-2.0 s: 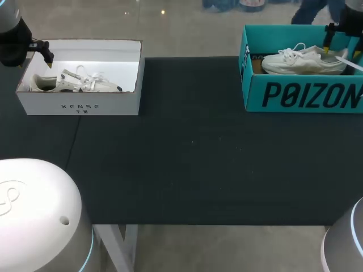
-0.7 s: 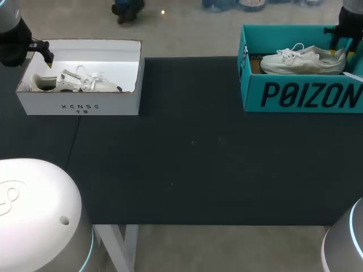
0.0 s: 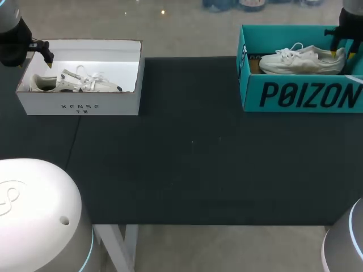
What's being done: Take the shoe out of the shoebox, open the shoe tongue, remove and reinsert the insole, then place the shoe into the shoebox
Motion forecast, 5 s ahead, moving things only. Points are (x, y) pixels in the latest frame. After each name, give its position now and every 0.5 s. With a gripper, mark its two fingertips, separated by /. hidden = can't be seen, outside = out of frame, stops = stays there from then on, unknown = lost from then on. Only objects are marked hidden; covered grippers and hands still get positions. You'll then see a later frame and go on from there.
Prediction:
white sneaker: (302, 63) (302, 63) (302, 63) (302, 63) (302, 63) (302, 63) (305, 61) (307, 59) (309, 48) (312, 33) (315, 25)
robot's right gripper: (334, 57)/(346, 58) (338, 58)/(343, 58) (339, 57)/(344, 58) (331, 57)/(351, 58) (331, 56)/(351, 57) (336, 56)/(345, 56) (340, 54)/(342, 55) (344, 45)/(346, 45) (346, 38)/(348, 38) (352, 17)/(354, 17) outside

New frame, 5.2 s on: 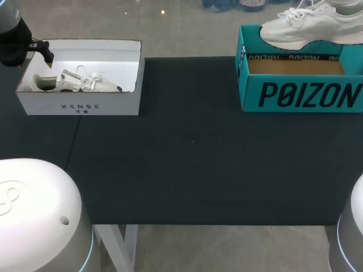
white sneaker: (318, 26) (291, 56) (259, 109) (235, 144) (223, 154) (214, 157) (208, 162) stops
robot's right gripper: outside (344, 30)/(346, 31) (308, 92)/(310, 92) (287, 129)/(289, 129) (272, 143)/(274, 144) (259, 144)/(261, 145) (253, 151)/(255, 152) (247, 150)/(261, 154) (256, 149)/(281, 142) (256, 150)/(280, 140) (259, 144)/(280, 128)

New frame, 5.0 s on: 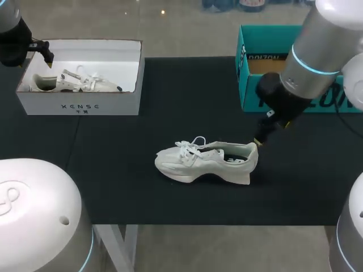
robot's right gripper: (259, 144)/(280, 128) (289, 143)/(296, 121) (302, 150)/(294, 123) (306, 151)/(295, 123) (312, 155)/(304, 129) (303, 167)/(297, 141) (294, 173)/(288, 148) (291, 178)/(287, 153) (285, 182)/(282, 157) (272, 181)/(269, 157) (264, 178)/(262, 154)

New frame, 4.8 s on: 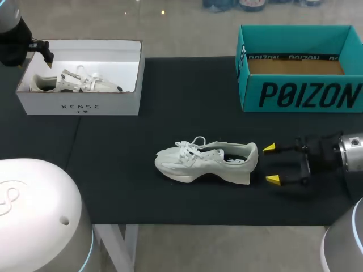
robot's left gripper: (50, 66)/(23, 66) (50, 66)/(23, 66) (50, 66)/(23, 66) (50, 66)/(23, 66) (50, 66)/(23, 66) (50, 66)/(23, 66) (50, 66)/(23, 66) (50, 66)/(23, 66) (50, 66)/(23, 66) (50, 66)/(23, 66) (63, 69)/(36, 71)
robot's right gripper: (267, 179)/(265, 155) (260, 179)/(258, 154) (253, 178)/(252, 154) (248, 181)/(248, 158) (246, 181)/(245, 158) (246, 181)/(245, 158) (244, 180)/(244, 157) stops

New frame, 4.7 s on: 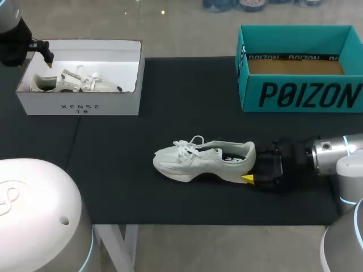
robot's left gripper: (50, 66)/(23, 66) (79, 74)/(51, 80) (104, 84)/(78, 97) (104, 84)/(78, 97) (111, 89)/(89, 106) (126, 99)/(115, 122) (130, 104)/(131, 126) (129, 104)/(131, 126) (142, 124)/(157, 142) (163, 128)/(185, 143) (170, 129)/(193, 143)

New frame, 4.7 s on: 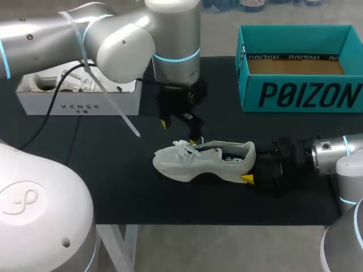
robot's left gripper: (170, 129)/(192, 144) (170, 129)/(193, 143) (172, 132)/(199, 142) (184, 146)/(214, 151) (193, 147)/(222, 152) (197, 150)/(225, 154) (201, 151)/(220, 155) (205, 147)/(206, 147) (189, 140)/(190, 140) (178, 149)/(192, 149) (188, 150)/(198, 149)

